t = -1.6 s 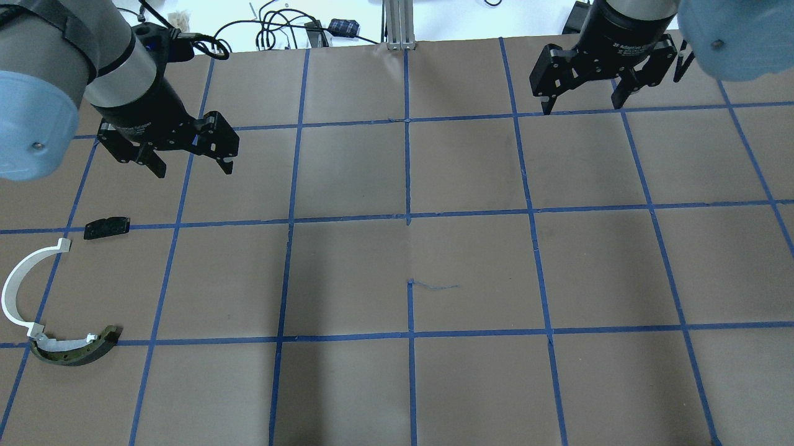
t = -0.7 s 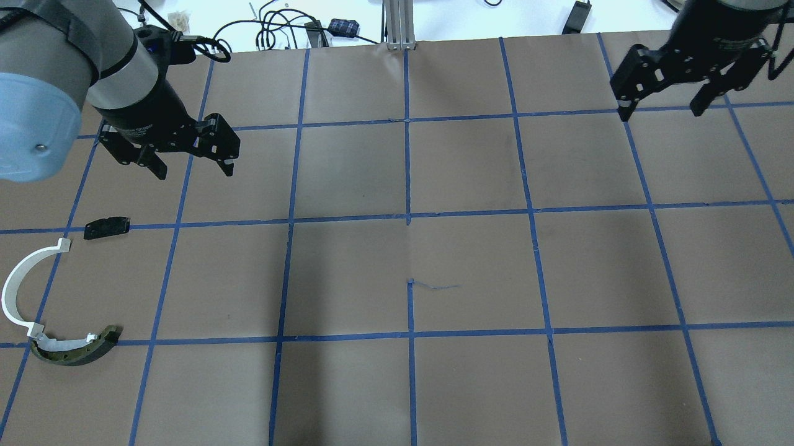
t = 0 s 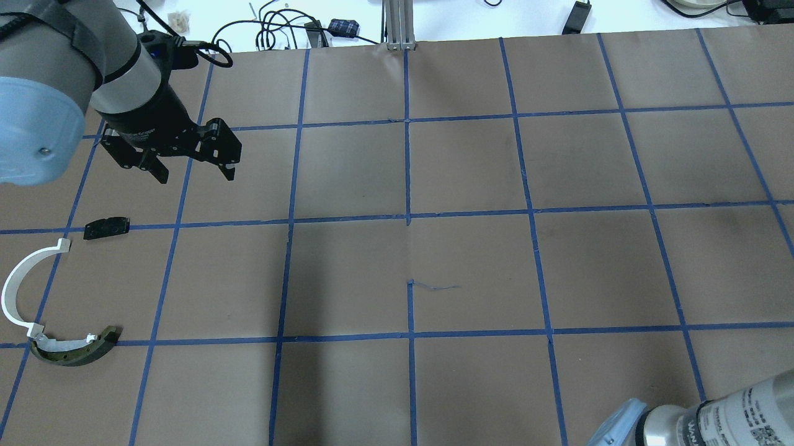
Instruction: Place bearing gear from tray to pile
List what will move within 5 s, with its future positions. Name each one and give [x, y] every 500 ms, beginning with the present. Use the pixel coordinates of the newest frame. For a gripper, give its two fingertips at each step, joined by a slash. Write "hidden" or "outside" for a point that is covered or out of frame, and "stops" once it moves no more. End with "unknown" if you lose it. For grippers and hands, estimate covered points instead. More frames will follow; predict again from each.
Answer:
small black bearing gear: hidden hidden hidden hidden hidden hidden [720, 164] [510, 189] [400, 241] [393, 244] [385, 247]
robot's left gripper: [170, 178]/[230, 175] [170, 178]/[230, 175] [170, 178]/[230, 175] [170, 178]/[230, 175] [170, 178]/[231, 175] [170, 178]/[231, 175] [170, 178]/[231, 175] [171, 179]/[231, 176] [170, 178]/[229, 175] [171, 179]/[230, 175] [189, 174]/[246, 169]
robot's right gripper: outside outside outside outside outside outside [733, 164]/[746, 161] [498, 188]/[511, 187] [396, 241]/[408, 241] [388, 234]/[412, 233] [509, 170]/[554, 157]

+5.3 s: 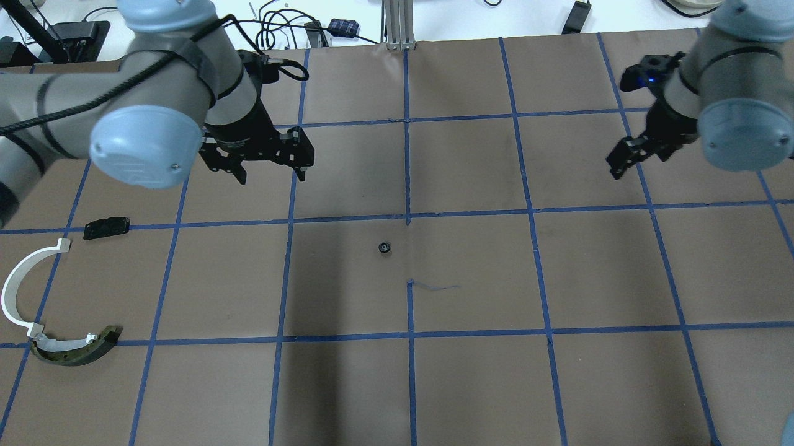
small black bearing gear: [385, 248] [385, 248] [385, 248] [385, 248] [384, 247] [381, 246] [348, 211] [213, 190] [139, 221] [72, 257] [72, 266]
robot's left gripper: [250, 180]/[303, 178] [326, 202]/[372, 205] [352, 225]/[395, 231] [357, 235]/[397, 241] [365, 240]/[394, 245] [375, 243]/[386, 244] [344, 210]/[355, 210] [209, 185]/[220, 185] [110, 220]/[120, 219] [68, 256]/[78, 255] [67, 268]/[77, 267]
robot's right gripper: [629, 175]/[673, 159] [787, 219]/outside outside outside outside outside outside outside outside [646, 188]/[656, 180] [467, 230]/[480, 228]

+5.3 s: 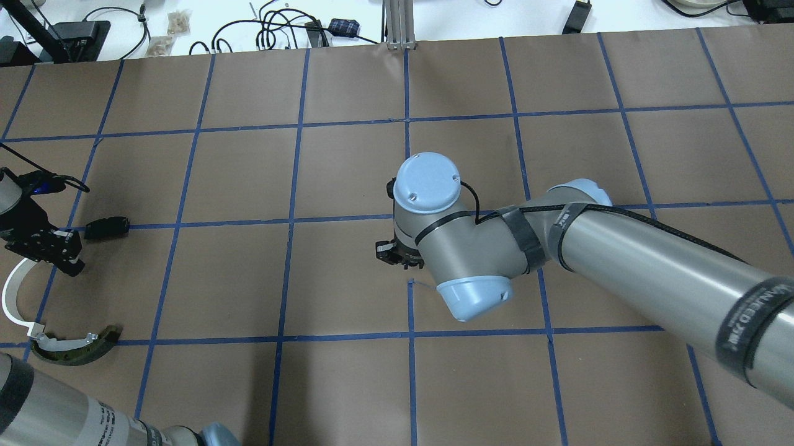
small black bearing gear: hidden hidden [387, 264] [387, 264] [387, 264] [387, 264] [387, 264] [368, 253] [325, 229] [282, 205] [200, 214]
robot's left gripper: [71, 270]/[81, 269] [58, 266]/[93, 262] [102, 216]/[145, 213] [233, 186]/[277, 181] [332, 210]/[376, 207] [354, 248]/[398, 246] [363, 260]/[404, 261] [373, 266]/[392, 267] [375, 262]/[386, 262] [307, 214]/[319, 213] [168, 197]/[180, 198]
robot's right gripper: [409, 266]/[421, 265] [386, 266]/[400, 266] [432, 188]/[479, 190] [502, 109]/[564, 109] [522, 108]/[587, 100] [554, 144]/[622, 132] [539, 132]/[602, 124] [552, 124]/[615, 118] [556, 127]/[619, 121] [558, 126]/[621, 120] [564, 117]/[629, 112]

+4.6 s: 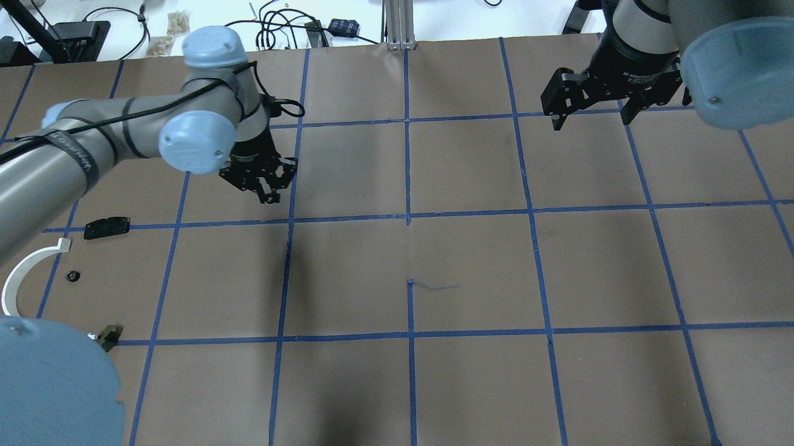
small black bearing gear: [269, 198] [171, 220] [81, 243] [73, 267] [79, 272] [83, 275] stops
robot's left gripper: [270, 202]/[281, 201] [134, 204]/[146, 204] [75, 246]/[87, 246] [67, 271]/[78, 271] [75, 276]/[86, 275] [76, 276]/[86, 276] [71, 275]/[94, 275] [71, 261]/[101, 261] [97, 197]/[140, 198] [134, 148]/[184, 151] [150, 162]/[208, 164]

